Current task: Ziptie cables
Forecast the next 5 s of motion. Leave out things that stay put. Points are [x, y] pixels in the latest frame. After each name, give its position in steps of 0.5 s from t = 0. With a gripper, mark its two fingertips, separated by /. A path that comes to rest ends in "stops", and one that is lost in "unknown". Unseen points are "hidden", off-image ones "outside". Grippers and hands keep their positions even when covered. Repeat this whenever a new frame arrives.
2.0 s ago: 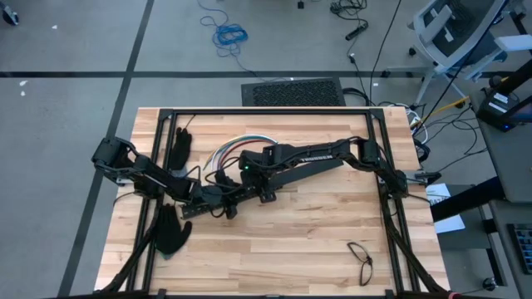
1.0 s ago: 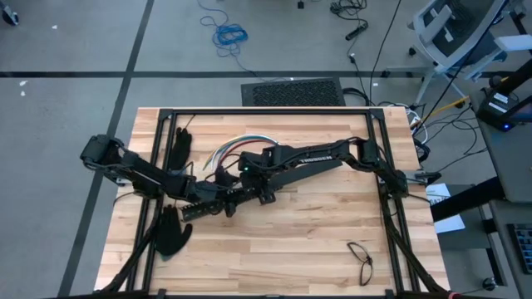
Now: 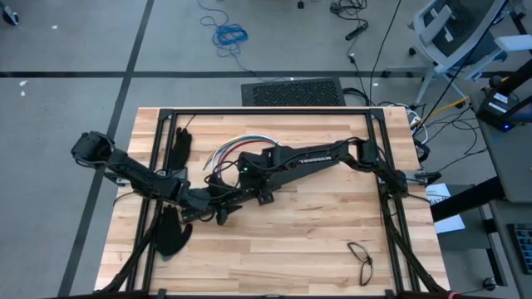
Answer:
robot's left gripper: [238, 191]/[242, 208] [232, 190]/[239, 205] [232, 189]/[238, 205] [232, 189]/[238, 205] [232, 178]/[240, 194] [240, 184]/[247, 198] [240, 184]/[246, 198] [239, 190]/[245, 204] [236, 187]/[243, 202] stops

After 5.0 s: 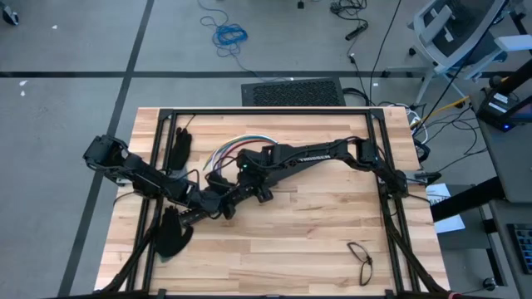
robot's left gripper: [237, 186]/[244, 199] [239, 187]/[245, 200] [239, 186]/[244, 200] [228, 190]/[234, 203] [227, 191]/[233, 204] [232, 192]/[239, 205] [232, 192]/[239, 205] [232, 193]/[238, 203] [234, 193]/[239, 204] [235, 194]/[240, 204] [234, 194]/[241, 208]

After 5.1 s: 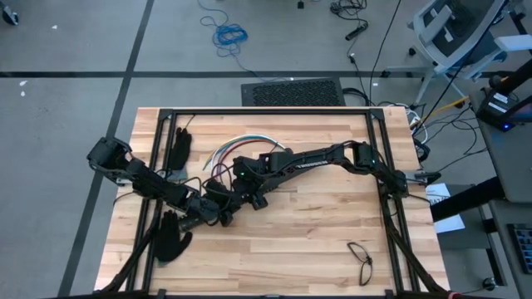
black slotted cable duct: [254, 187] [255, 185] [262, 176] stops
robot's left gripper: [234, 194]/[241, 208] [235, 186]/[241, 203] [235, 190]/[239, 207] [234, 185]/[239, 202] [227, 181]/[233, 197] [233, 180]/[240, 196] [234, 182]/[240, 195] [235, 178]/[241, 190] [236, 179]/[241, 191] [239, 180]/[244, 192] [232, 176]/[238, 189]
robot's right gripper: [244, 199]/[239, 187] [246, 194]/[242, 182] [256, 185]/[254, 173] [254, 186]/[252, 175] stops

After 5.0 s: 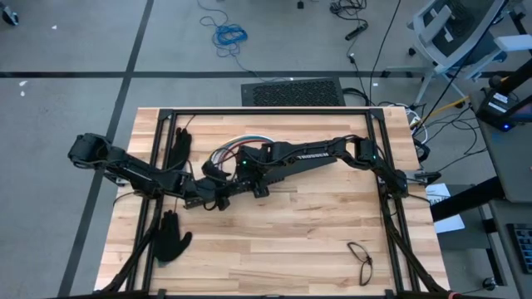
robot's left gripper: [232, 176]/[238, 189] [233, 179]/[238, 192] [235, 181]/[239, 193] [234, 180]/[239, 192] [234, 180]/[239, 191] stops

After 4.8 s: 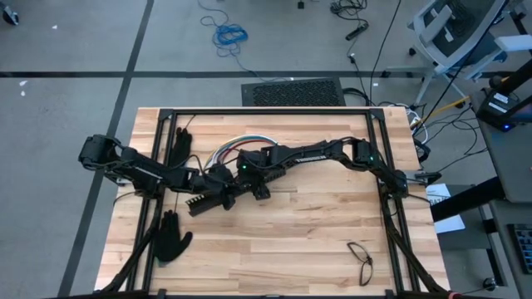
black slotted cable duct: [261, 179] [262, 178] [263, 177] [263, 177] [258, 174] [264, 178] [269, 188] [271, 194] stops
robot's left gripper: [237, 182]/[242, 192] [240, 182]/[244, 191] [240, 182]/[245, 191] [237, 182]/[245, 197] [233, 182]/[238, 199] [228, 178]/[235, 195] [226, 177]/[232, 194] [222, 176]/[229, 193] [221, 167]/[228, 186] stops
robot's right gripper: [252, 190]/[248, 174] [252, 191]/[248, 174] [252, 191]/[249, 174] [252, 191]/[249, 174] [255, 184]/[251, 167] [261, 186]/[261, 170] [260, 196]/[265, 181] [264, 200]/[267, 184] [271, 151]/[279, 136] [286, 146]/[296, 134] [280, 154]/[289, 142]

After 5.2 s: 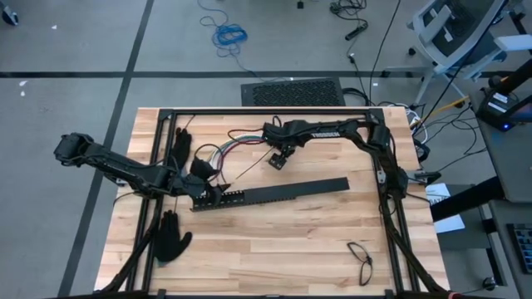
black slotted cable duct: [271, 194] [271, 194] [271, 194] [271, 194] [272, 194] [273, 194] [273, 194] [273, 194] [273, 194] [275, 192] [280, 187]
multicolored cable bundle: [244, 154] [234, 157] [218, 163] [210, 174] [210, 177] [210, 178] [210, 177] [210, 176] [210, 176] [211, 176] [211, 172]
black zip tie: [256, 162] [255, 170] [232, 184] [219, 210] [219, 218] [218, 224] [213, 220] [209, 217] [209, 221] [214, 217] [221, 203]
robot's left gripper: [221, 172]/[231, 186] [225, 191]/[232, 200] [219, 167]/[223, 178] stops
robot's right gripper: [281, 160]/[289, 149] [277, 155]/[278, 154] [248, 169]/[249, 168] [232, 187]/[232, 186] [231, 197]/[231, 196] [231, 195]/[231, 195] [233, 197]/[233, 196] [234, 197]/[234, 191] [236, 196]/[235, 193] [243, 198]/[243, 197] [248, 187]/[248, 185]

